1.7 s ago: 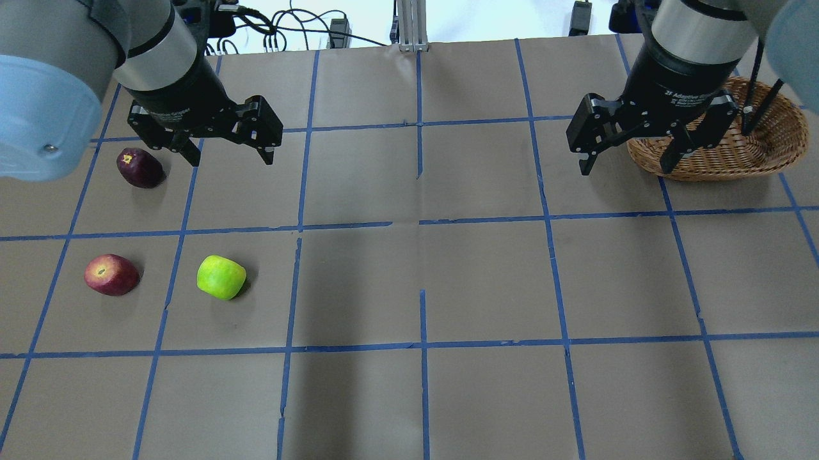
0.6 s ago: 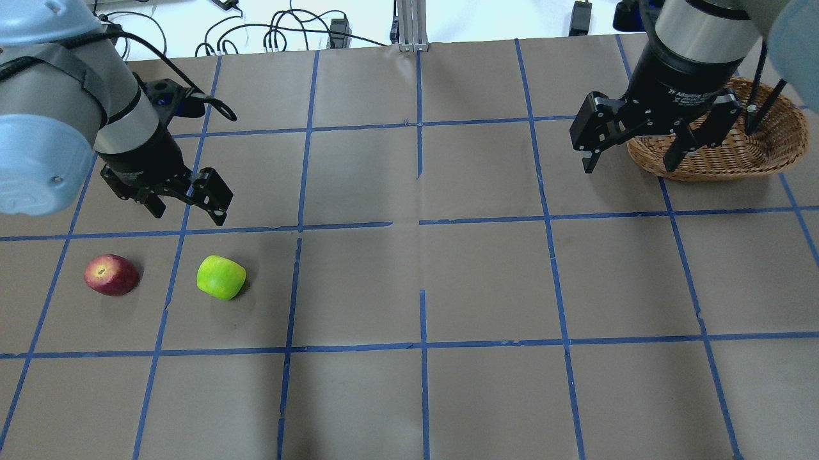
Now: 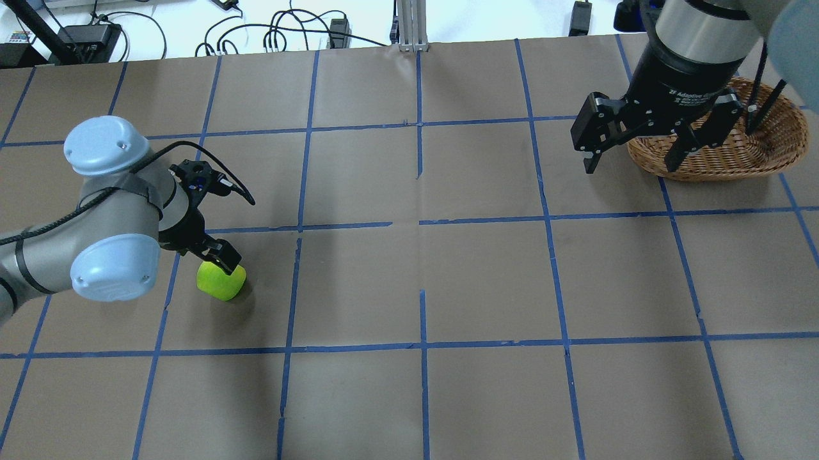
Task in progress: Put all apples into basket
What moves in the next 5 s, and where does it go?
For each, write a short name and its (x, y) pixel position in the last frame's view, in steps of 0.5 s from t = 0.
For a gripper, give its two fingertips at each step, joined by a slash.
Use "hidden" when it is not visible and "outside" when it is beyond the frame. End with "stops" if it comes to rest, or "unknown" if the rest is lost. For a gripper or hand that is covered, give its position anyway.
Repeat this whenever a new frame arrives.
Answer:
green apple: (221, 277) (219, 278) (246, 253) (322, 231) (404, 228) (426, 230) (426, 230) (426, 230) (426, 230) (444, 211) (468, 185)
robot's left gripper: (189, 251)/(231, 268) (200, 273)/(239, 290) (207, 258)/(244, 267) (301, 234)/(341, 228) (396, 240)/(435, 228) (391, 217)/(435, 202) (283, 173)/(333, 164) (141, 184)/(193, 183) (62, 239)/(110, 243) (77, 272)/(122, 275) (94, 273)/(136, 276)
robot's right gripper: (590, 168)/(664, 166) (590, 167)/(665, 166) (591, 165)/(666, 164) (593, 158)/(667, 158) (595, 149)/(667, 149) (581, 174)/(647, 174) (548, 164)/(608, 164) (455, 190)/(506, 184) (411, 218)/(457, 210) (406, 234)/(451, 227) (411, 226)/(449, 221)

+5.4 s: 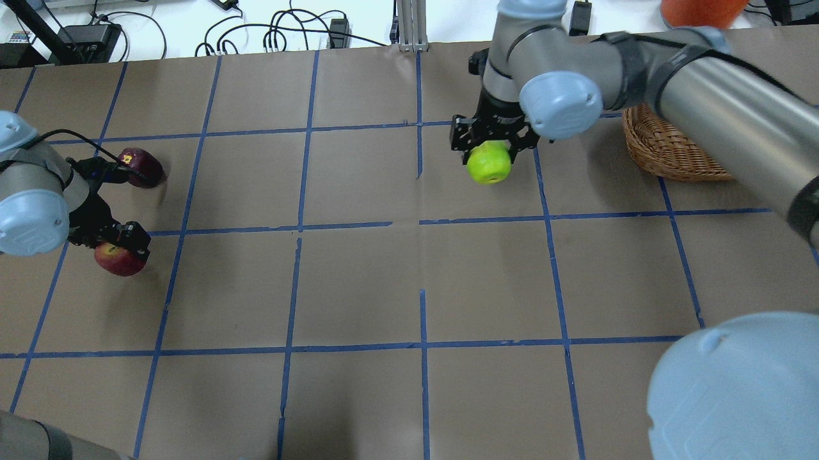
green apple: (489, 162) (650, 105) (745, 118) (756, 126) (767, 134) (766, 133) (769, 133) hidden (769, 133) stops
red apple: (120, 256) (219, 200) (375, 203) (399, 212) (422, 221) (422, 221) (422, 221) (422, 221) (422, 221) (422, 221) (421, 213)
dark purple apple: (139, 167) (139, 167) (139, 167) hidden hidden (139, 167) (139, 167) (139, 167) (138, 167) (159, 164) (224, 168)
robot's left gripper: (113, 253)/(147, 256) (209, 198)/(247, 194) (358, 208)/(393, 195) (402, 226)/(436, 214) (343, 191)/(389, 177) (192, 149)/(239, 144) (117, 139)/(160, 144) (113, 151)/(152, 159) (125, 167)/(159, 174) (136, 170)/(168, 174) (211, 170)/(248, 169)
robot's right gripper: (468, 162)/(509, 161) (632, 102)/(678, 97) (719, 118)/(765, 111) (737, 129)/(781, 121) (741, 122)/(792, 112) (680, 96)/(731, 79) (538, 110)/(587, 104) (432, 168)/(480, 168) (402, 202)/(448, 206) (403, 225)/(448, 228) (403, 225)/(438, 229)

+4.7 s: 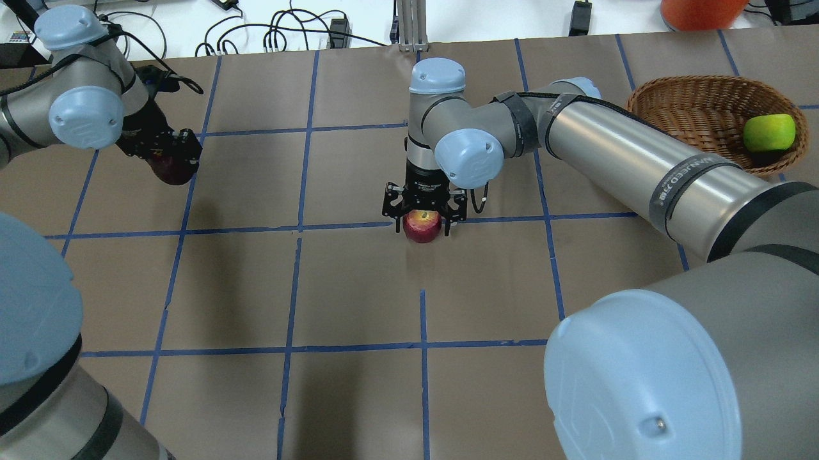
red apple: (422, 221) (434, 200) (525, 133) (660, 117) (726, 118) (724, 130) (720, 134) (719, 135) (719, 135) hidden (719, 135)
dark purple apple: (173, 162) (262, 174) (351, 190) (400, 213) (421, 222) stops
robot's left gripper: (162, 167)/(196, 169) (246, 178)/(283, 175) (334, 197)/(370, 187) (399, 223)/(435, 213) (386, 201)/(432, 188) (305, 168)/(364, 160) (200, 173)/(270, 164) (187, 177)/(256, 166) (178, 167)/(249, 156) (169, 154)/(241, 144) (168, 153)/(241, 143)
robot's right gripper: (401, 231)/(446, 234) (407, 212)/(442, 216) (505, 140)/(543, 146) (650, 116)/(692, 116) (713, 126)/(754, 122) (706, 138)/(744, 134) (702, 142)/(748, 138) (699, 122)/(751, 119) (574, 113)/(627, 114) (457, 153)/(508, 158) (407, 192)/(455, 195)

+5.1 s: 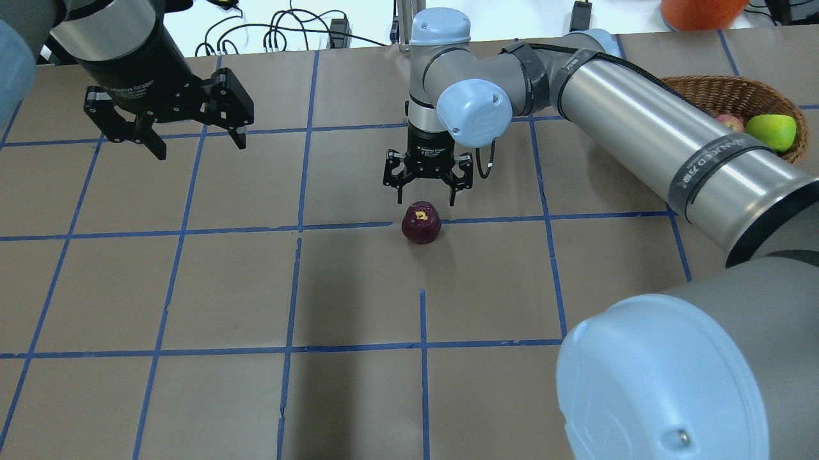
dark purple apple: (421, 222) (421, 222) (420, 221) (451, 192) (526, 133) (634, 116) (682, 117) (684, 131) (680, 135) stops
robot's right gripper: (404, 201)/(451, 203) (403, 221)/(449, 223) (398, 226)/(442, 228) (406, 207)/(442, 209) (509, 135)/(549, 139) (632, 108)/(675, 110) (677, 122)/(717, 122) (671, 132)/(709, 132) (667, 132)/(710, 130) (685, 115)/(736, 112) (649, 111)/(710, 108)

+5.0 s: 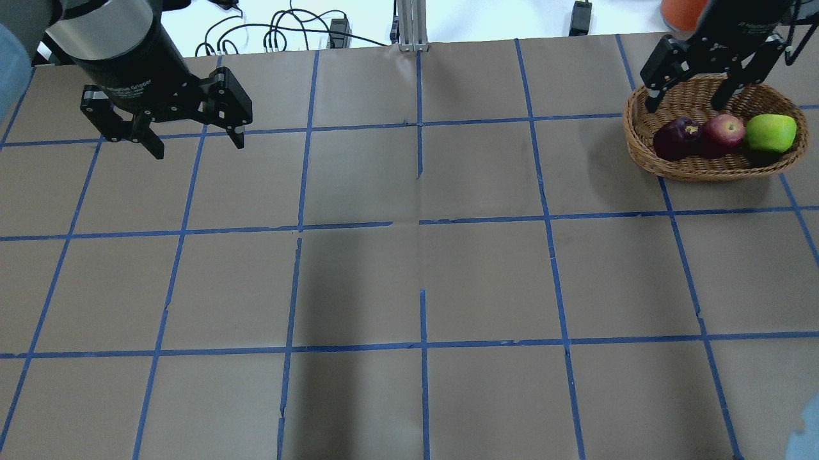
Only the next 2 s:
robot's right gripper: (649, 111)/(710, 108) (597, 139)/(665, 139) (569, 167)/(638, 166) (578, 173)/(648, 172) (583, 162)/(655, 160)

